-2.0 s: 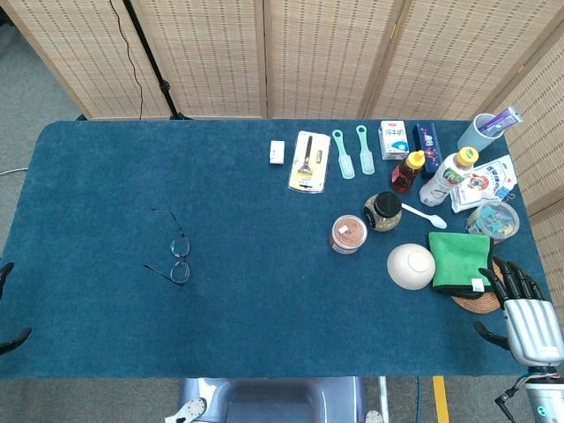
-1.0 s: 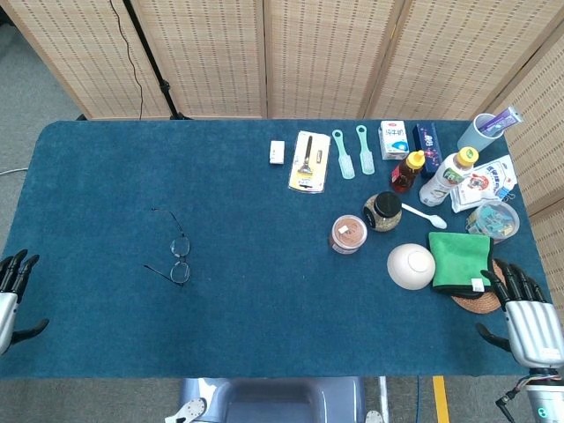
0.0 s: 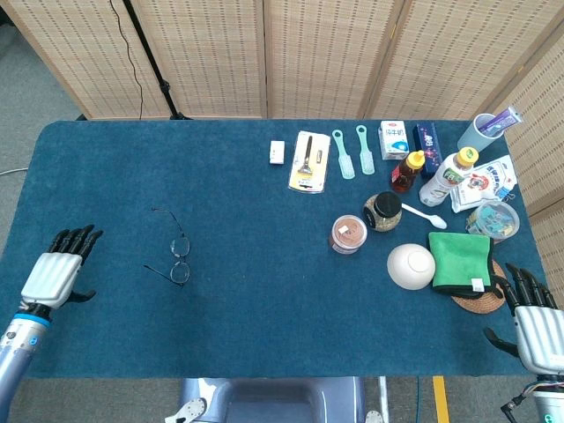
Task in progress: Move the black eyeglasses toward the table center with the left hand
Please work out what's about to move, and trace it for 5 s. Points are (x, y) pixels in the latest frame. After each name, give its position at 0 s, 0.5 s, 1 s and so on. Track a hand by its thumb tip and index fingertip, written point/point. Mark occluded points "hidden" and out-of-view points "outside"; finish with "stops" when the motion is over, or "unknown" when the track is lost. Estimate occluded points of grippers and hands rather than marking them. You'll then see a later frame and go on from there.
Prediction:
black eyeglasses: (174, 252) (174, 252) (174, 252) (191, 254) (205, 260) (211, 263) (211, 263) (212, 264) (218, 266) stops
left robot hand: (95, 292)/(102, 232) (130, 277)/(142, 220) (157, 269)/(174, 214) (187, 269)/(212, 220) (208, 279)/(240, 232) (205, 277)/(238, 231) (184, 271)/(216, 227) (179, 273)/(212, 230) (196, 275)/(230, 236) (199, 279)/(230, 240) (200, 273)/(229, 237)
right robot hand: (486, 329)/(492, 276) (492, 331)/(499, 279) (500, 333)/(509, 280) (506, 336)/(517, 283) (512, 339)/(525, 287) (512, 340)/(525, 287) (508, 338)/(521, 286) (510, 341)/(524, 288) (516, 344)/(531, 291) stops

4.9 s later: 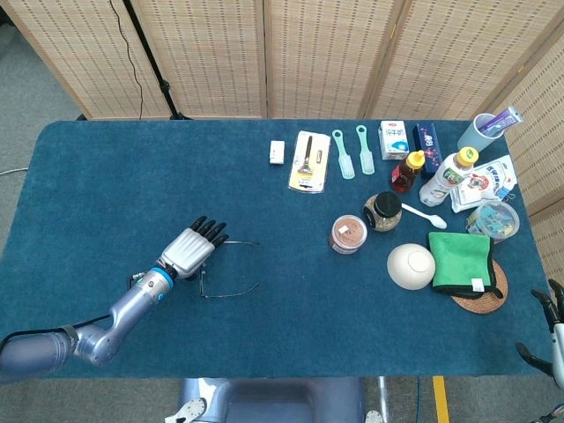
black eyeglasses: (221, 268) (222, 268) (222, 266) (226, 269) (228, 272) (228, 272) (227, 271) (227, 271) (227, 271) (228, 271) (235, 268)
left robot hand: (199, 274)/(228, 236) (204, 271)/(230, 239) (204, 270)/(229, 241) (208, 269)/(231, 241) (212, 271)/(232, 243) (214, 272)/(231, 248) (214, 272)/(231, 250) (209, 277)/(237, 244) (220, 286)/(250, 256) (242, 286)/(273, 257) (249, 283)/(280, 250)
right robot hand: (516, 344)/(531, 291) (519, 346)/(534, 293) (520, 347)/(535, 293) (520, 347)/(534, 293) (520, 347)/(534, 293) (518, 348)/(532, 294) (518, 348)/(531, 295) (516, 348)/(530, 295) (519, 350)/(534, 297) (524, 354)/(541, 301) (527, 355)/(544, 303)

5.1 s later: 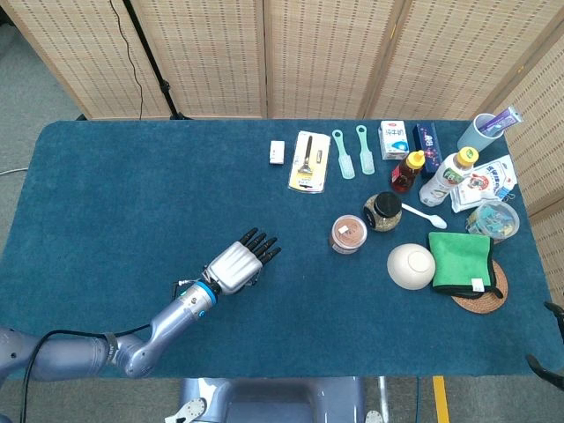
black eyeglasses: (237, 267) (237, 266) (237, 268) (237, 267) (236, 268) (236, 269) (235, 273) (232, 276) stops
left robot hand: (249, 282)/(280, 249) (246, 278)/(270, 254) (251, 281)/(271, 259) (250, 280)/(270, 257) (251, 281)/(271, 258) (251, 282)/(269, 261) (250, 286)/(267, 265) (248, 289)/(265, 267) (244, 290)/(262, 267) (238, 291)/(258, 266) (236, 286)/(255, 262)

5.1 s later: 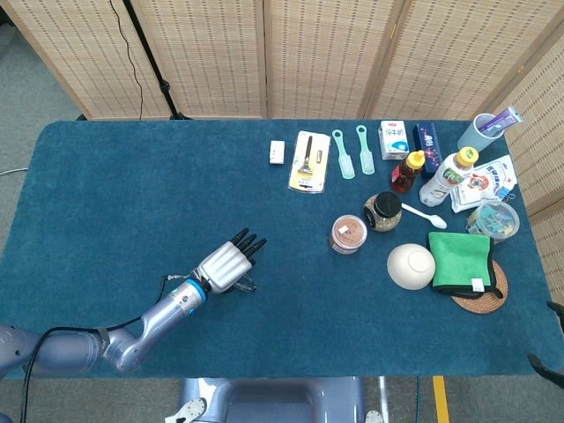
black eyeglasses: (230, 277) (232, 275) (228, 282) (225, 288) stops
left robot hand: (235, 286)/(255, 262) (237, 284)/(255, 260) (230, 291)/(253, 264) (227, 298)/(252, 258) (250, 313)/(265, 259) (253, 311)/(265, 259) (250, 309)/(263, 265) (248, 306)/(261, 265) (236, 300)/(248, 257) (188, 293)/(194, 245) (135, 290)/(130, 241)
right robot hand: (529, 355)/(546, 302) (530, 354)/(546, 302) (527, 354)/(545, 301) (525, 352)/(542, 300) (524, 353)/(541, 301) (526, 354)/(542, 302) (525, 354)/(542, 302) (526, 354)/(543, 302) (522, 351)/(538, 299) (505, 339)/(516, 288) (488, 330)/(495, 278)

